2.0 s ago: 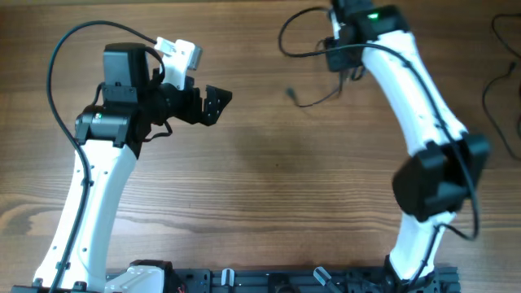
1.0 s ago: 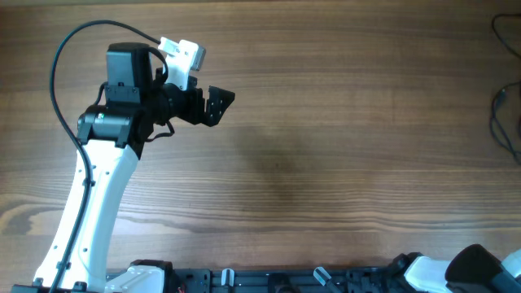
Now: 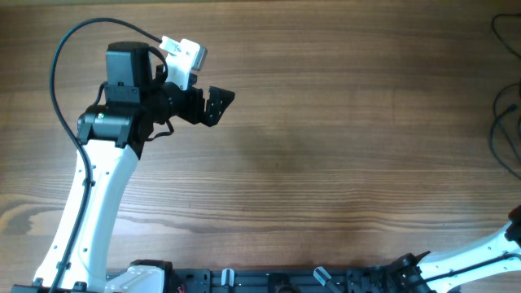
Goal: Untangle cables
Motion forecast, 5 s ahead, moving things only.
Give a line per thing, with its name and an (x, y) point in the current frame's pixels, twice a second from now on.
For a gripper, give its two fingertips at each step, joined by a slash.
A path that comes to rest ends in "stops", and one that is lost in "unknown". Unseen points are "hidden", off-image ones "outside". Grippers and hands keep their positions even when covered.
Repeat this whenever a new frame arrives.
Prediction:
robot's left gripper: (198, 78)/(233, 96) (198, 78)/(233, 96) (192, 70)/(228, 88) (159, 58)/(204, 65) (150, 66)/(201, 69) (142, 57)/(196, 54) (149, 51)/(196, 47) (173, 50)/(215, 52) (174, 52)/(215, 54) (182, 76)/(207, 76) (175, 75)/(215, 76)
robot's right gripper: outside outside outside outside (421, 18)/(479, 31) (369, 29)/(423, 30) (328, 23)/(376, 20) (322, 44)/(365, 44) (322, 46)/(365, 46) (328, 64)/(364, 66) (325, 64)/(367, 65)

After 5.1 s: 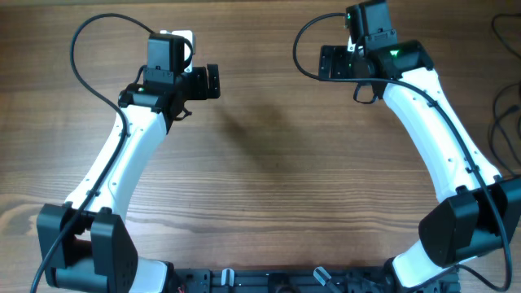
robot's left gripper: (175, 75)/(215, 76) (175, 75)/(215, 76) (175, 76)/(215, 76) (169, 84)/(210, 84) (158, 119)/(200, 118) (151, 144)/(192, 144) (148, 150)/(190, 150) (141, 154)/(183, 152) (134, 154)/(176, 150) (138, 157)/(179, 153) (131, 156)/(175, 154)

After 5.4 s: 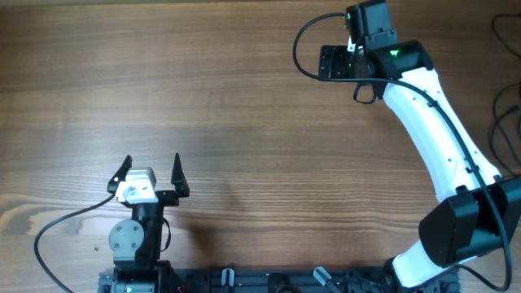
robot's right gripper: (325, 64)/(367, 65) (325, 64)/(367, 65) (327, 55)/(370, 57) (342, 72)/(386, 76) (365, 100)/(408, 106) (372, 127)/(414, 131) (377, 139)/(418, 140) (376, 147)/(419, 143) (369, 153)/(412, 149) stops

